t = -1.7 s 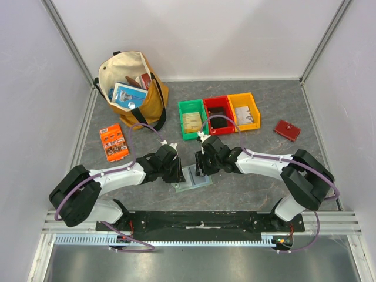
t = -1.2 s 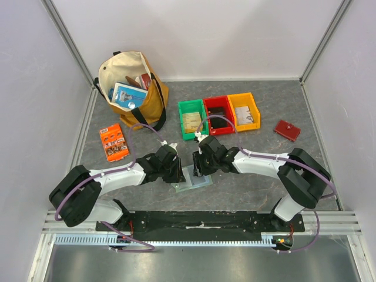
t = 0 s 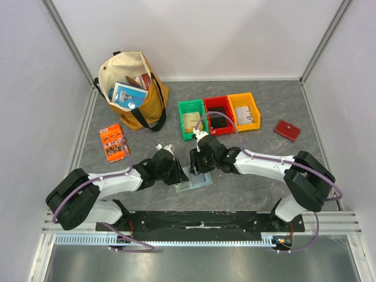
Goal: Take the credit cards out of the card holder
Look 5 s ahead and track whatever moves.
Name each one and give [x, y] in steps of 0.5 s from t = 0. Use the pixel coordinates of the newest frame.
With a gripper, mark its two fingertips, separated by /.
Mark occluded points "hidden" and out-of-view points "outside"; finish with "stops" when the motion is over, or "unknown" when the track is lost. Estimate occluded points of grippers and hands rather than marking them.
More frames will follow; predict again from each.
robot's left gripper: [184, 180]/[188, 179] [184, 180]/[188, 179] [184, 180]/[188, 179] [183, 180]/[187, 179] [171, 178]/[177, 176] [166, 178]/[171, 176] [176, 169]/[181, 167] [188, 170]/[192, 169] [186, 176]/[190, 174] stops
robot's right gripper: [191, 170]/[198, 168] [191, 168]/[201, 165] [191, 171]/[199, 167] [188, 173]/[194, 171] [178, 177]/[186, 174] [174, 179]/[181, 176] [183, 162]/[191, 159] [201, 167]/[204, 167] [200, 171]/[201, 171] stops

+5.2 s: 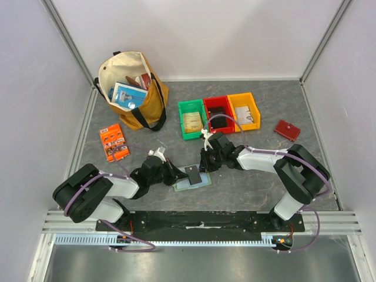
black credit card: [193, 175] [192, 176] [190, 176] [190, 177] [187, 179] [178, 176] [176, 161] [178, 145] [179, 138] [183, 139] [186, 146]
robot's left gripper: [188, 176]/[188, 176] [184, 178]/[184, 178] [182, 177]/[183, 176] [185, 174]/[186, 173] [181, 176]/[181, 176] [172, 174]/[172, 174] [170, 159]/[170, 159] [172, 141]/[172, 141] [172, 138]/[172, 138] [169, 141]/[171, 139] [173, 143]/[179, 144]
robot's right gripper: [199, 171]/[200, 171] [199, 171]/[200, 171] [199, 171]/[200, 171] [199, 171]/[200, 171] [199, 171]/[200, 171] [199, 170]/[201, 170] [194, 152]/[206, 152] [190, 144]/[196, 147] [182, 142]/[183, 143] [191, 138]/[191, 138] [192, 150]/[192, 150]

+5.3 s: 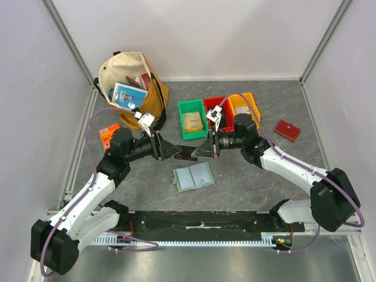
black credit card: [186, 153] [185, 151] [183, 149] [184, 145] [196, 132] [218, 115] stops
robot's left gripper: [177, 146]/[182, 148] [179, 148]/[179, 148] [175, 146]/[175, 146] [175, 145]/[175, 145] [157, 134]/[168, 134] [142, 144]/[158, 144] [140, 144]/[155, 143] [142, 145]/[157, 145] [160, 151]/[171, 151] [182, 170]/[191, 171] [180, 181]/[185, 181]
robot's right gripper: [192, 154]/[192, 154] [191, 154]/[193, 151] [190, 151]/[191, 148] [189, 150]/[189, 150] [205, 130]/[205, 130] [230, 117]/[230, 117] [219, 123]/[219, 123] [223, 118]/[234, 119] [213, 140]/[224, 138] [202, 165]/[210, 163] [200, 171]/[206, 170]

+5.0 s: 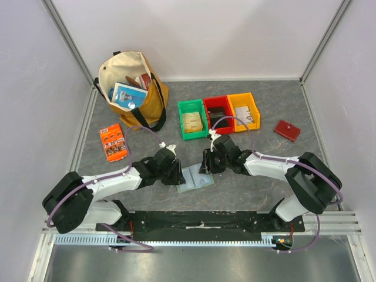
robot's left gripper: [180, 181]/[184, 181] [181, 181]/[185, 181] [181, 182]/[185, 181] [170, 179]/[175, 178] [173, 170]/[178, 169] [187, 168]/[193, 167] [188, 175]/[193, 173] [191, 177]/[195, 176] [191, 177]/[192, 177] [192, 176]/[192, 176] [188, 177]/[188, 177]
robot's right gripper: [200, 171]/[206, 170] [201, 173]/[202, 172] [191, 173]/[195, 172] [178, 182]/[187, 179] [181, 176]/[189, 171] [203, 168]/[205, 167] [204, 172]/[204, 172] stops

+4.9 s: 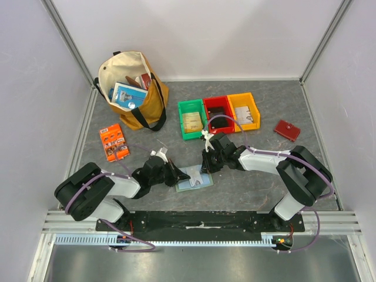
white credit card: [195, 177] [193, 177] [187, 171] [182, 164] [176, 157] [176, 148] [179, 146] [185, 155] [188, 161] [187, 162] [187, 151]
robot's left gripper: [190, 177]/[190, 177] [187, 179]/[189, 177] [189, 175]/[189, 175] [179, 174]/[179, 174] [173, 157]/[173, 157] [174, 146]/[174, 146] [168, 147]/[173, 146] [169, 139]/[180, 147] [186, 152]/[189, 159] [187, 157]/[187, 157] [182, 147]/[182, 147]
robot's right gripper: [202, 172]/[202, 172] [202, 172]/[202, 172] [202, 172]/[202, 172] [203, 171]/[204, 171] [193, 150]/[203, 149] [182, 147]/[185, 147] [185, 148]/[185, 148] [194, 154]/[194, 154] [195, 158]/[195, 158] [195, 161]/[196, 154] [196, 157]/[200, 147]

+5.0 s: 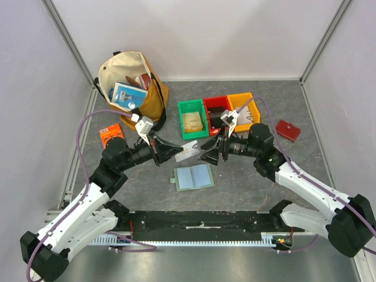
white credit card: [187, 151] [189, 146] [193, 138] [214, 126] [238, 117] [244, 115] stops
robot's left gripper: [183, 147]/[183, 147] [183, 143]/[183, 143] [174, 137]/[181, 141] [141, 133]/[160, 134] [133, 139]/[153, 139] [135, 140]/[154, 141] [143, 141]/[161, 144] [171, 158]/[185, 160] [177, 174]/[189, 175] [176, 183]/[184, 183] [179, 182]/[184, 182]
robot's right gripper: [197, 157]/[201, 147] [195, 148]/[195, 143] [198, 142]/[198, 142] [232, 112]/[232, 112] [249, 111]/[249, 111] [245, 118]/[248, 119] [249, 110]/[261, 111] [210, 146]/[219, 144] [201, 168]/[207, 167] [202, 173]/[206, 172] [201, 174]/[203, 174]

